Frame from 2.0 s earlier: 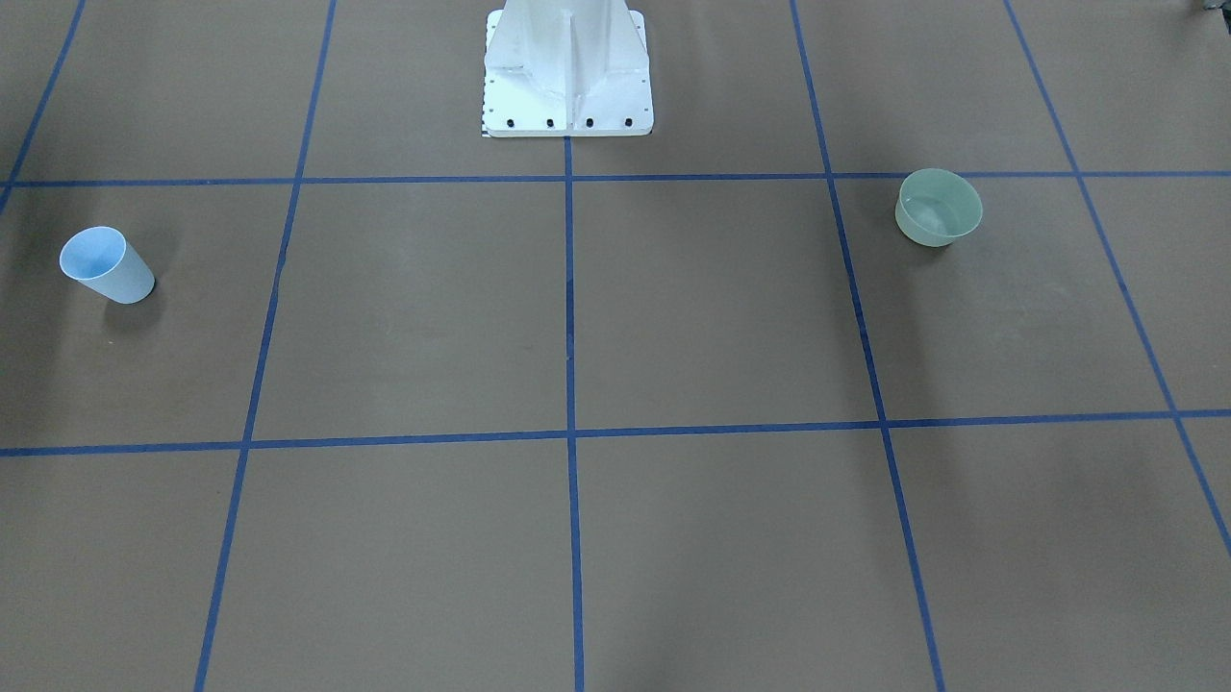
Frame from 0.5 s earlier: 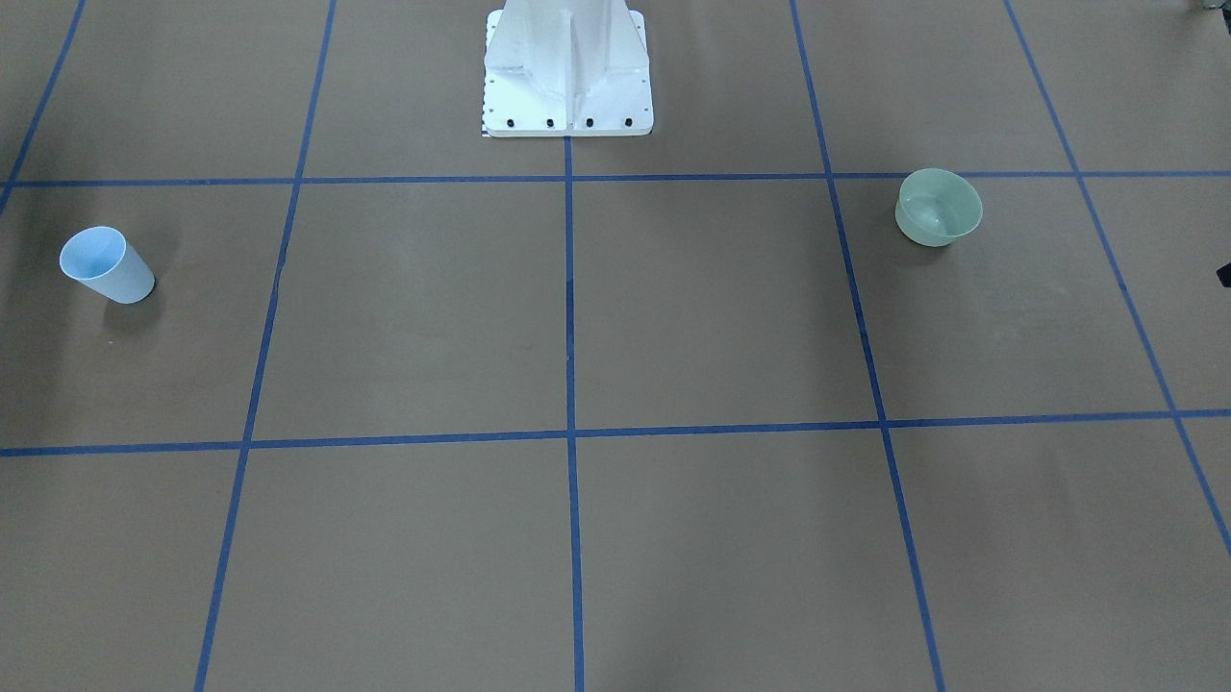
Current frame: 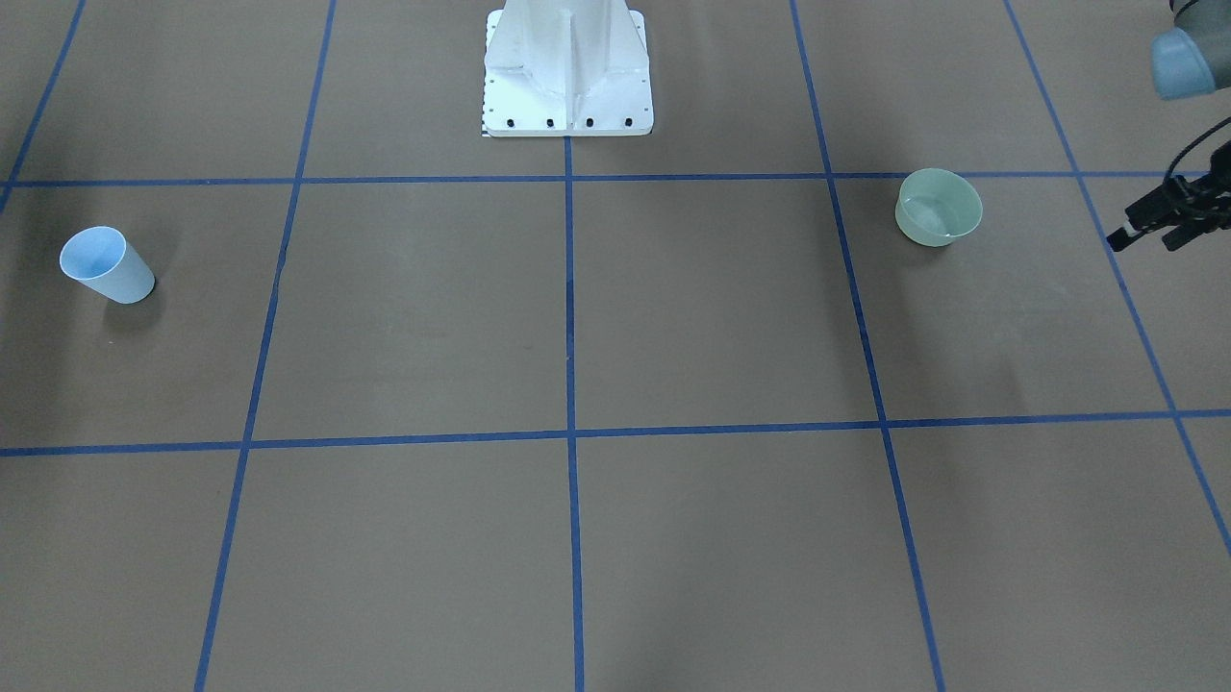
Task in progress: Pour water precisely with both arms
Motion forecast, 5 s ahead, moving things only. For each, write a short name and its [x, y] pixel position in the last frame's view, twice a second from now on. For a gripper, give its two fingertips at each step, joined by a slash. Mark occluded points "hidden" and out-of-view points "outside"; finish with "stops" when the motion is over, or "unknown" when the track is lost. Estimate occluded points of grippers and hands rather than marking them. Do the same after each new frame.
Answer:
pale green bowl: [939, 208] [939, 208] [939, 208] [939, 208] [935, 205] [931, 203] [916, 201] [877, 198] [794, 224] [658, 284] [594, 316]
robot's left gripper: [1162, 246]/[1110, 246] [1079, 216]/[1032, 214] [1004, 211]/[956, 209] [979, 205]/[937, 203] [972, 202]/[948, 202] [961, 199]/[957, 199] [954, 195]/[952, 195] [926, 179]/[925, 179] [838, 208]/[837, 208] [695, 260]/[693, 261] [618, 311]/[616, 312]

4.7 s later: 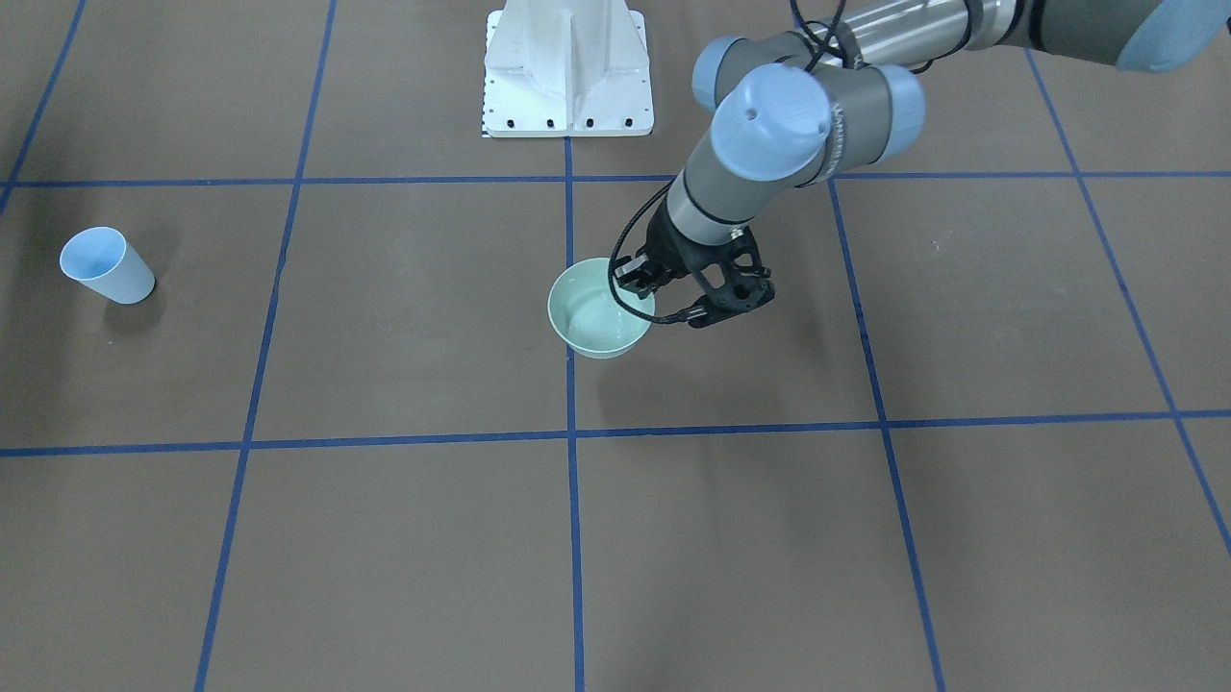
pale green bowl: [600, 309] [589, 321] [579, 332] [571, 340] stops
robot's left gripper: [643, 290]/[641, 290] [614, 316]/[612, 316] [612, 322]/[609, 323] [646, 327]/[594, 340] [715, 315]/[650, 334] [841, 266]/[776, 286] [870, 249]/[805, 267] [867, 246]/[802, 265] [864, 246]/[800, 264] [862, 245]/[798, 263] [853, 242]/[789, 261]
robot's right gripper: outside outside outside outside outside outside [31, 203]/outside [69, 206]/outside [130, 208]/[57, 191] [140, 206]/[69, 187] [143, 219]/[75, 199]

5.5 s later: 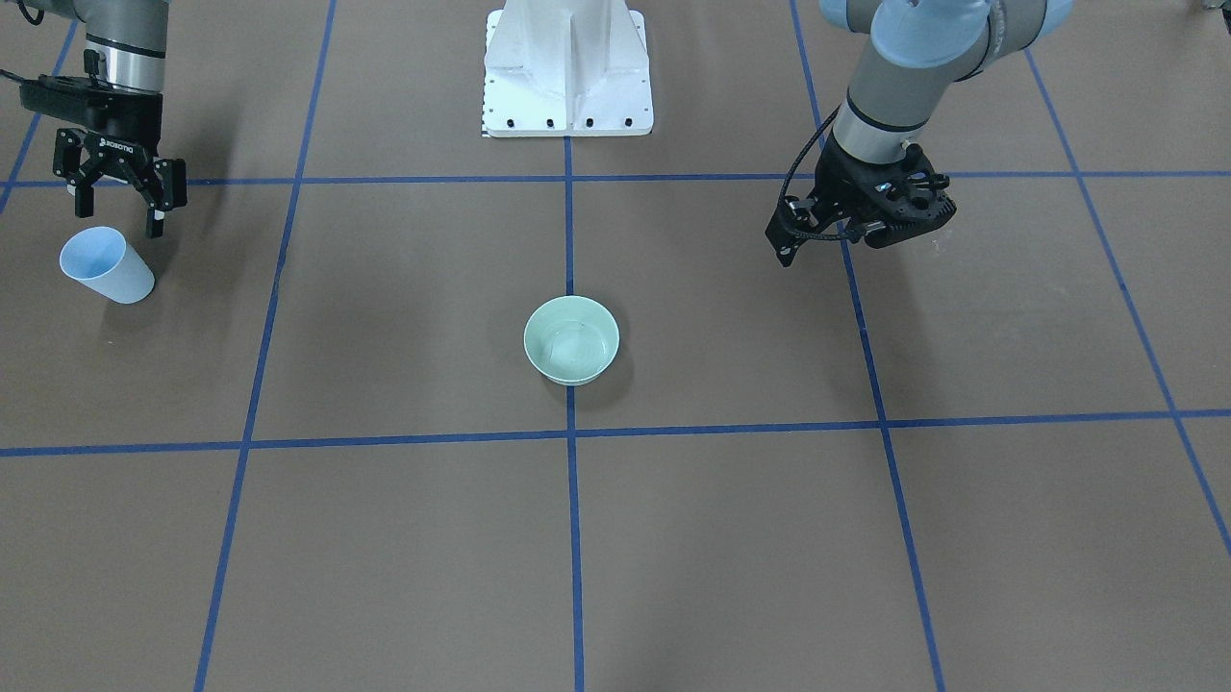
robot's left gripper: [848, 239]/[785, 260] [847, 240]/[784, 260] [843, 240]/[781, 259] [839, 239]/[777, 258] [837, 238]/[775, 258] [831, 236]/[769, 255] stops
robot's right gripper: [152, 239]/[86, 220] [148, 250]/[82, 230] [139, 256]/[72, 236] [148, 267]/[82, 247] [154, 273]/[89, 254] [145, 277]/[80, 257] [138, 280]/[72, 259] [130, 284]/[65, 262] [128, 285]/[63, 263] [128, 287]/[63, 265] [122, 295]/[63, 274]

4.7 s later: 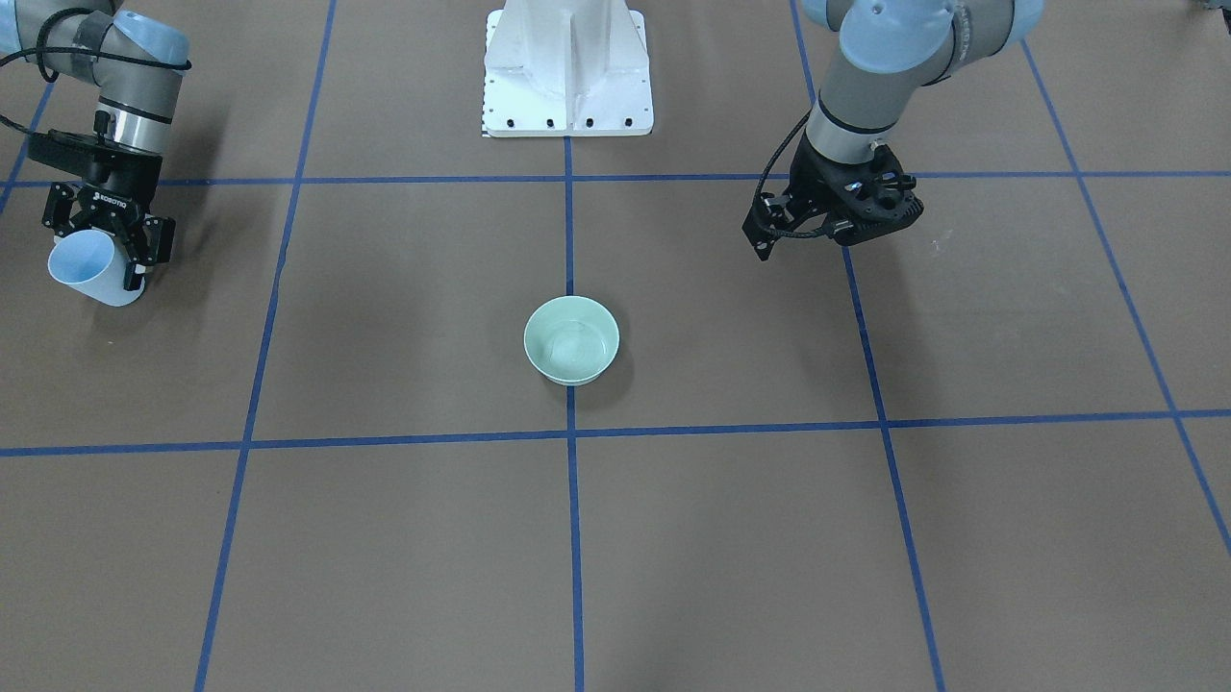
light blue cup: [96, 267] [96, 274] [96, 281] [113, 285] [167, 278] [238, 273] [333, 267] [429, 261] [457, 266] [486, 270] [513, 278]
robot's left gripper: [826, 234]/[764, 253] [818, 231]/[756, 250] [812, 228]/[750, 248] [808, 227]/[747, 246] [806, 226]/[745, 244] [805, 224]/[743, 242] [823, 227]/[756, 238] [914, 235]/[841, 237] [956, 236]/[881, 236] [967, 233]/[893, 233] [969, 233]/[894, 233]
robot's right gripper: [128, 291]/[66, 270] [117, 297]/[60, 277] [111, 304]/[60, 286] [130, 316]/[73, 303] [187, 307]/[123, 304] [268, 286]/[201, 299] [387, 275]/[328, 300] [465, 269]/[413, 297] [516, 268]/[470, 297] [520, 268]/[480, 296] [530, 280]/[493, 308]

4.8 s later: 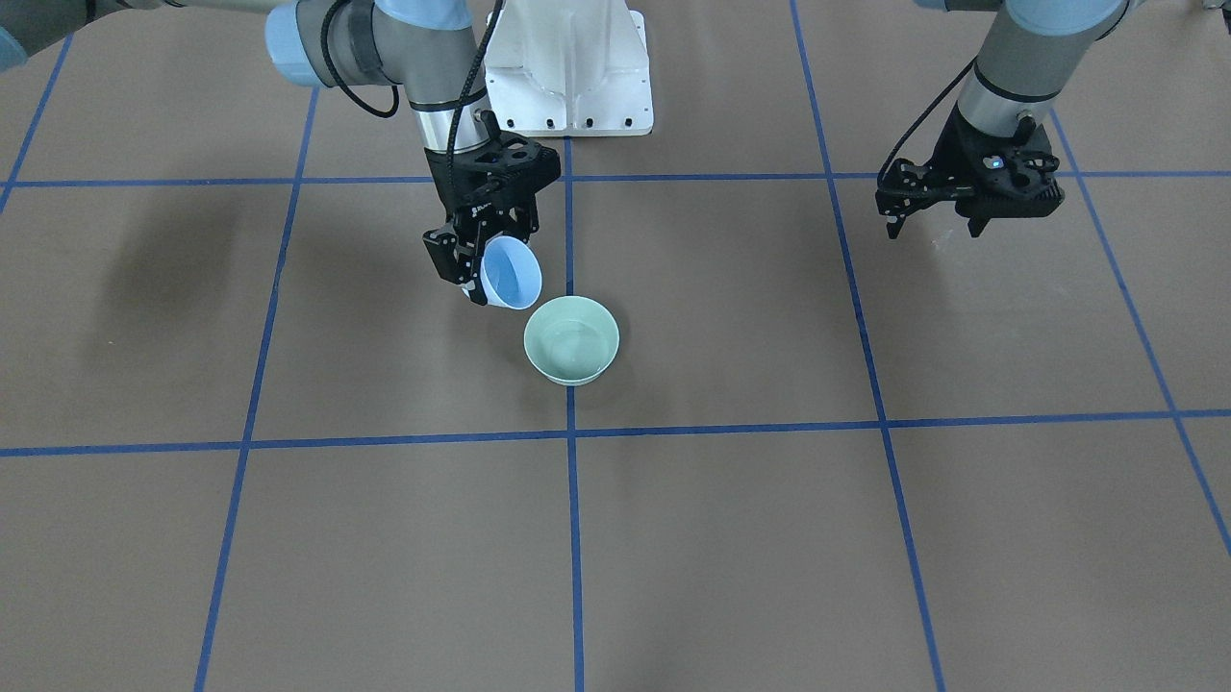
light blue cup: [506, 273] [529, 289] [527, 291] [523, 292] [520, 292] [521, 294] [519, 301] [515, 293] stops
robot's right gripper: [521, 273]/[483, 302] [542, 288]/[506, 316] [537, 292]/[502, 321] [534, 286]/[503, 314] [528, 287]/[499, 315] [534, 291]/[506, 317] [527, 300]/[503, 324] [521, 295]/[502, 315] [515, 290]/[502, 306] [511, 290]/[501, 304] [526, 287]/[512, 301]

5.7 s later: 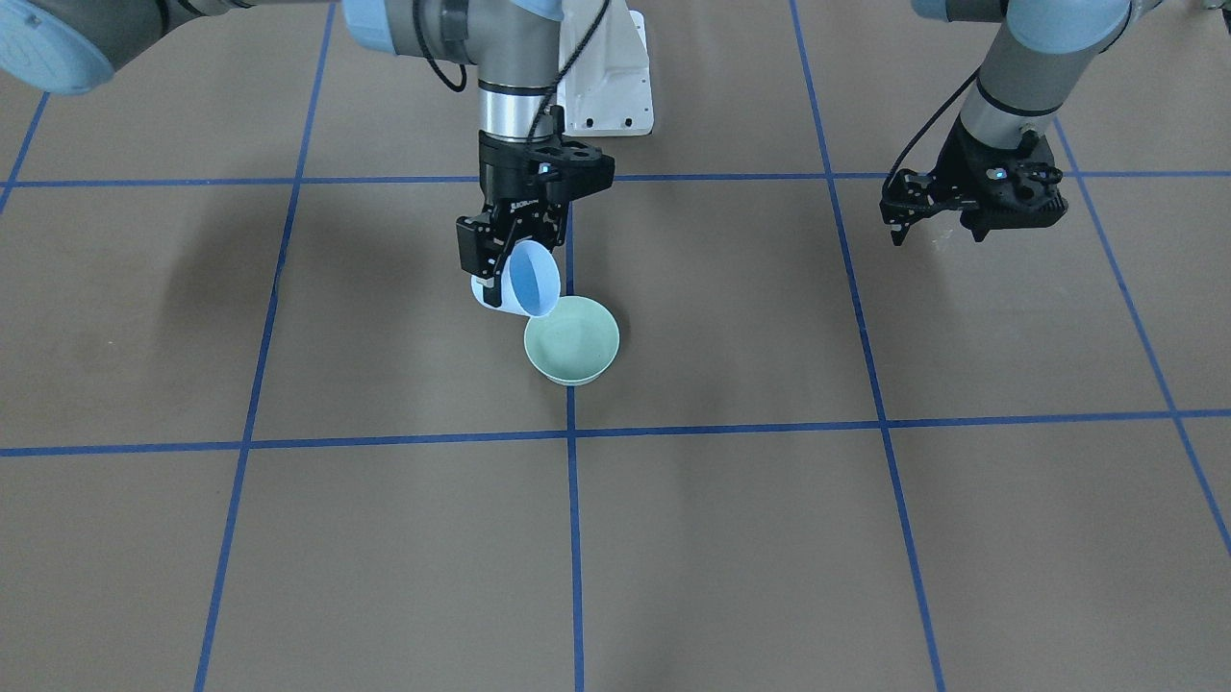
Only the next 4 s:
light blue cup: [519, 281] [341, 302] [162, 323] [65, 340] [27, 353] [28, 356] [39, 355] [46, 354] [59, 351]
robot's right gripper: [534, 286]/[495, 304] [385, 305]/[317, 314] [185, 330]/[104, 328] [87, 373]/[15, 373] [36, 378]/outside [61, 376]/outside [78, 375]/[14, 374] [83, 374]/[20, 372] [94, 364]/[11, 365]

